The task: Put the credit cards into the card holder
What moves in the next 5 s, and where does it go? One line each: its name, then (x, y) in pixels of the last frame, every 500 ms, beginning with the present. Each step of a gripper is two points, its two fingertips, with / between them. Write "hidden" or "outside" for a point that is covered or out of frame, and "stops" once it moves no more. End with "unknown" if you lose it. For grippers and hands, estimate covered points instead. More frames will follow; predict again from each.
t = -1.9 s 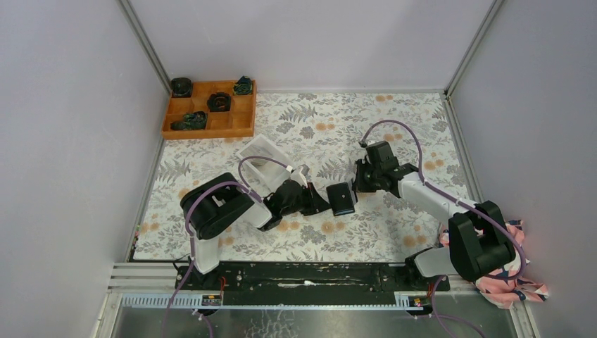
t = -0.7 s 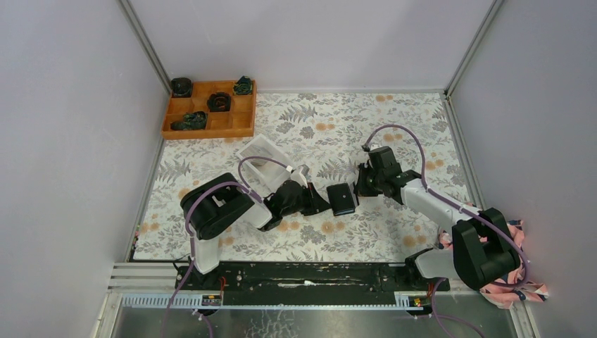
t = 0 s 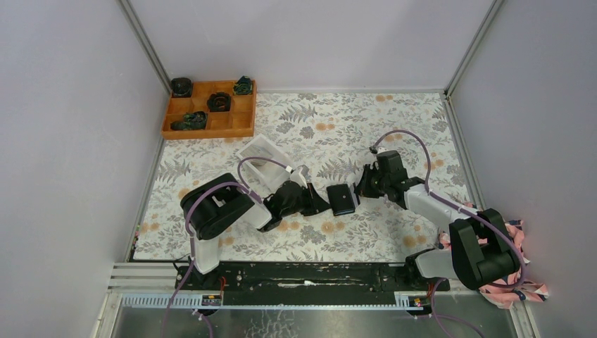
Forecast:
black card holder: (340, 199) (340, 199) (339, 199) (339, 199) (339, 199) (339, 199) (338, 199) (333, 201) (328, 203) stops
grey card with black stripe: (356, 194) (355, 196) (353, 198) (352, 198) (352, 196) (352, 194) (345, 195) (339, 199) (333, 203) (330, 200) (332, 197)
robot's left gripper: (328, 204)/(329, 204) (327, 204)/(327, 204) (326, 205)/(326, 205) (325, 205)/(326, 205) (324, 205)/(325, 205) (324, 205)/(325, 205) (324, 205)/(324, 205) (318, 208)/(319, 208) (302, 214)/(305, 214) stops
robot's right gripper: (355, 191)/(355, 191) (354, 192)/(354, 192) (352, 195)/(352, 195) (350, 195)/(350, 195) (351, 193)/(351, 193) (351, 191)/(351, 191) (345, 189)/(345, 189) (331, 197)/(331, 197) (330, 200)/(330, 200) (331, 195)/(331, 195) (335, 190)/(335, 190)

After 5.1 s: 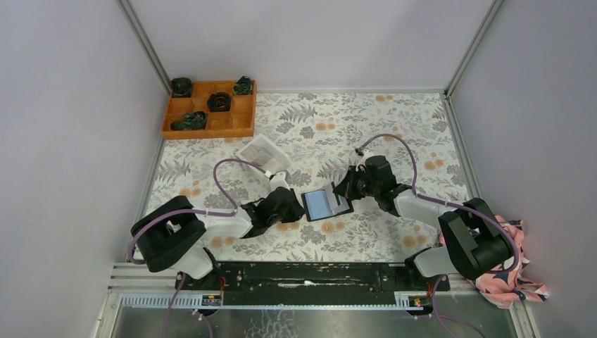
robot's right gripper: (334, 190)/(334, 190) (333, 193)/(333, 193) (333, 194)/(333, 194) (332, 195)/(332, 195) (333, 196)/(333, 196) (332, 198)/(332, 198) (325, 199)/(325, 199) (324, 200)/(330, 200) (333, 200)/(338, 200) (337, 201)/(337, 201) (330, 202)/(330, 202)

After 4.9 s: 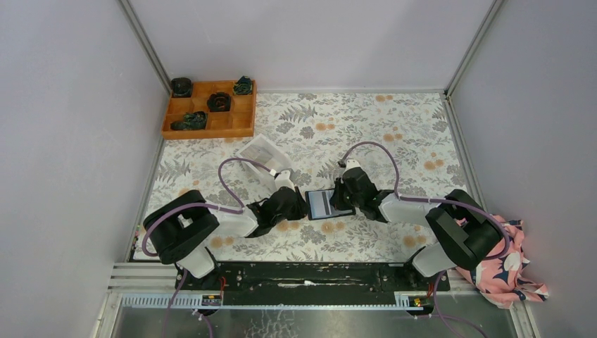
grey card with black stripe: (262, 158) (262, 158) (262, 158) (262, 159) (262, 160) (261, 160) (261, 160) (260, 160) (261, 159) (265, 153) (278, 155)
robot's left gripper: (308, 208)/(310, 208) (296, 210)/(306, 209) (266, 201)/(282, 196) (238, 201)/(250, 189) (237, 197)/(247, 184) (237, 194)/(246, 181) (239, 193)/(248, 181) (244, 187)/(253, 175) (244, 187)/(253, 175) (244, 185)/(253, 174) (245, 176)/(256, 166)
robot's right gripper: (330, 202)/(330, 202) (329, 194)/(335, 193) (299, 153)/(306, 150) (272, 150)/(279, 146) (258, 150)/(266, 145) (253, 153)/(261, 147) (251, 153)/(257, 149) (251, 153)/(256, 150) (250, 152)/(254, 150) (258, 145)/(258, 145) (278, 149)/(278, 149)

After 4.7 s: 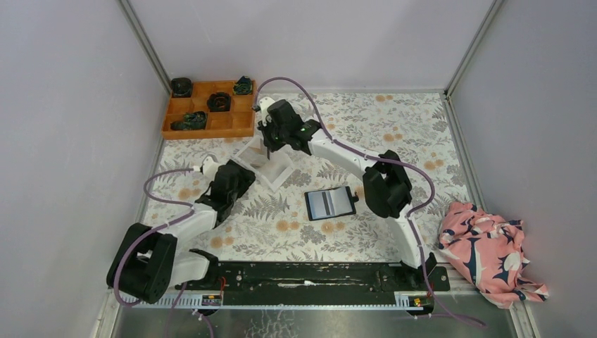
grey card with black stripe: (267, 150) (288, 159) (310, 191) (315, 210) (315, 214) (314, 215) (314, 215) (312, 215) (306, 207) (300, 201) (300, 200)
robot's left gripper: (243, 183)/(253, 172) (257, 172)/(269, 166) (281, 185)/(291, 186) (293, 189)/(301, 193) (302, 196)/(308, 201) (306, 203)/(311, 209) (311, 210)/(312, 213) (313, 212)/(313, 212) (311, 208)/(311, 208) (303, 201)/(303, 201) (304, 199)/(304, 199)
robot's right gripper: (265, 144)/(265, 144) (290, 151)/(290, 151) (316, 185)/(316, 185) (320, 200)/(320, 200) (321, 200)/(321, 200) (319, 201)/(319, 201) (317, 202)/(317, 202) (318, 201)/(320, 201) (321, 190)/(327, 188) (333, 190)/(333, 190) (334, 191)/(334, 191)

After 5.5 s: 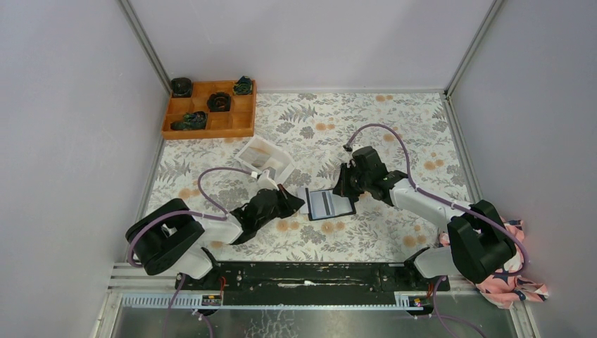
robot's right gripper: (334, 191)/(334, 191) (336, 192)/(336, 192) (336, 193)/(336, 193) (337, 195)/(337, 195) (338, 195)/(338, 195) (338, 196)/(338, 196) (338, 196)/(338, 196) (338, 196)/(338, 196) (338, 197)/(338, 197) (339, 200)/(339, 200) (340, 202)/(340, 202)

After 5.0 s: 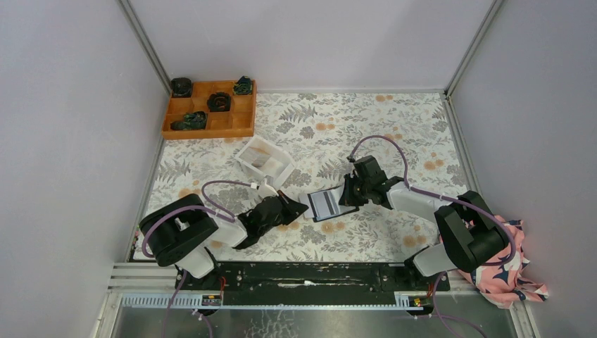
grey card with black stripe: (306, 206) (306, 206) (307, 207) (309, 207) (312, 209) (314, 210) (314, 210) (314, 210) (316, 209) (319, 208) (321, 207)
robot's right gripper: (340, 202)/(340, 202) (340, 202)/(340, 202) (341, 203)/(341, 203) (341, 203)/(341, 203) (341, 204)/(341, 204) (344, 201)/(344, 201) (351, 197)/(351, 197) (355, 195)/(355, 195) stops

